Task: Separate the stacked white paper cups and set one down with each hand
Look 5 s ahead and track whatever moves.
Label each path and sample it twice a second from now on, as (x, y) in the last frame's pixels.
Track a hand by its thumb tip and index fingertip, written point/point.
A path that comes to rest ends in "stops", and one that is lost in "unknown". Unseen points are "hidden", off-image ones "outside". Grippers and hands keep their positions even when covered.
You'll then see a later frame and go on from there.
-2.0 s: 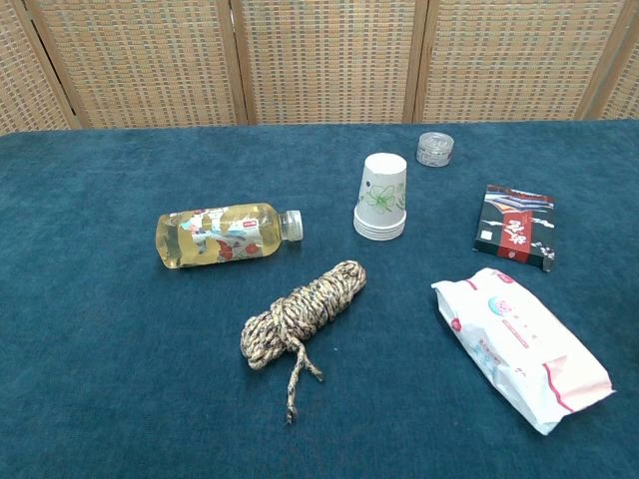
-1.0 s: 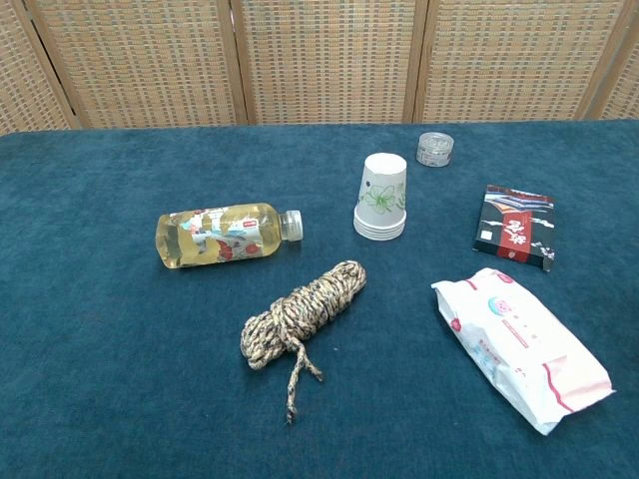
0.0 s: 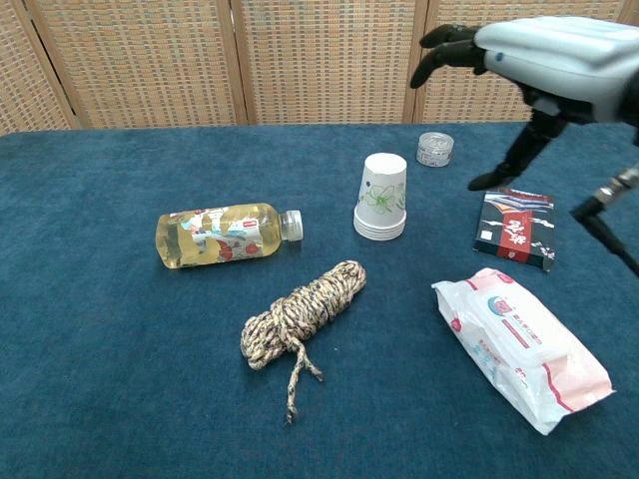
white paper cup with green flower: (381, 193) (381, 193) (381, 193) (381, 193) (383, 195) (376, 183) (392, 133) (360, 98) (323, 56) (309, 32) (276, 18)
nested white paper cups with blue flower: (380, 201) (380, 201) (380, 201) (380, 201) (382, 203) (374, 191) (387, 141) (351, 105) (313, 63) (297, 39) (264, 26)
left robot hand: outside outside outside outside outside outside outside outside outside (24, 218)/(30, 93) (133, 144)/(142, 69)
right robot hand: (471, 187)/(413, 85) (402, 186)/(357, 114) (394, 188)/(356, 132) (402, 198)/(366, 147) (400, 204)/(374, 160) (389, 194)/(371, 146) (408, 146)/(399, 89) (380, 103)/(397, 48) (342, 58)/(368, 16) (330, 31)/(357, 0) (301, 12)/(329, 0)

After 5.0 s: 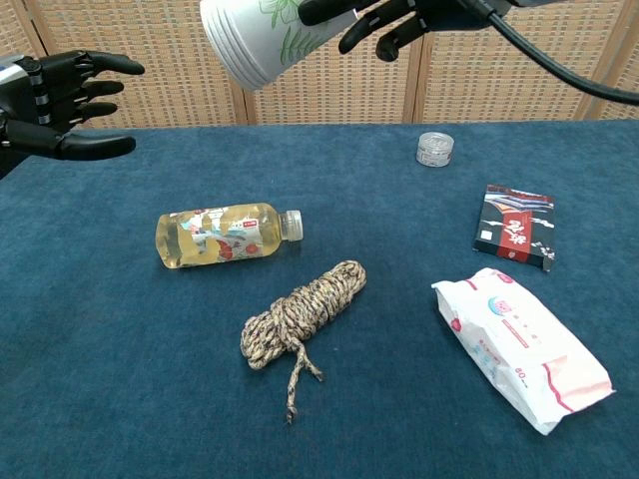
white paper cup with green flower: (276, 18) (273, 34) (275, 48) (282, 52) (282, 55) (285, 58) (285, 62) (286, 66) (291, 68) (300, 65) (318, 65)
nested white paper cups with blue flower: (264, 26) (260, 42) (262, 56) (269, 60) (269, 63) (272, 66) (272, 70) (272, 74) (277, 76) (279, 73) (243, 88)
left robot hand: (133, 144)/(142, 69) (187, 114)/(188, 73) (211, 111)/(204, 84) (224, 109)/(216, 90) (230, 101)/(220, 89) (241, 101)/(229, 94) (256, 105)/(242, 93) (265, 107)/(251, 94) (267, 108)/(254, 95) (256, 104)/(247, 92) (225, 118)/(212, 104)
right robot hand: (301, 12)/(329, 0) (295, 32)/(325, 1) (294, 45)/(325, 4) (302, 51)/(332, 9) (302, 54)/(333, 13) (305, 58)/(335, 16) (306, 62)/(335, 20) (306, 65)/(335, 23) (310, 68)/(340, 25) (320, 68)/(352, 24) (334, 69)/(365, 26)

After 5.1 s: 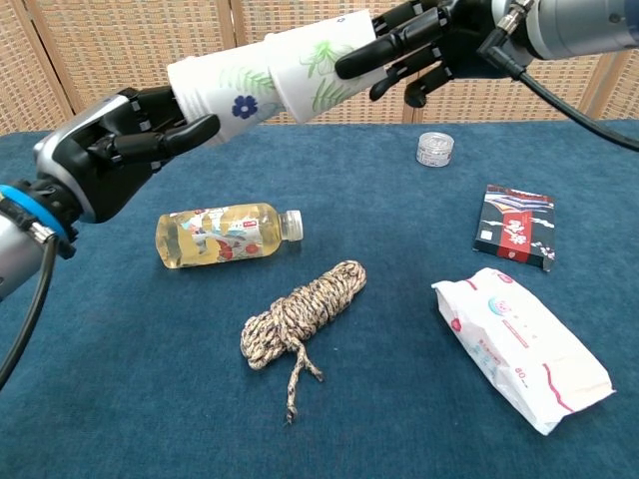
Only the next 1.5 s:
white paper cup with green flower: (321, 65) (385, 84) (508, 138) (564, 185)
nested white paper cups with blue flower: (234, 92) (142, 156) (68, 171) (23, 198)
left robot hand: (218, 122)/(204, 107) (153, 124)/(130, 114) (103, 166)/(83, 154) (63, 207)/(46, 196)
right robot hand: (337, 69)/(367, 27) (399, 91)/(425, 42) (522, 151)/(527, 97) (579, 200)/(573, 148)

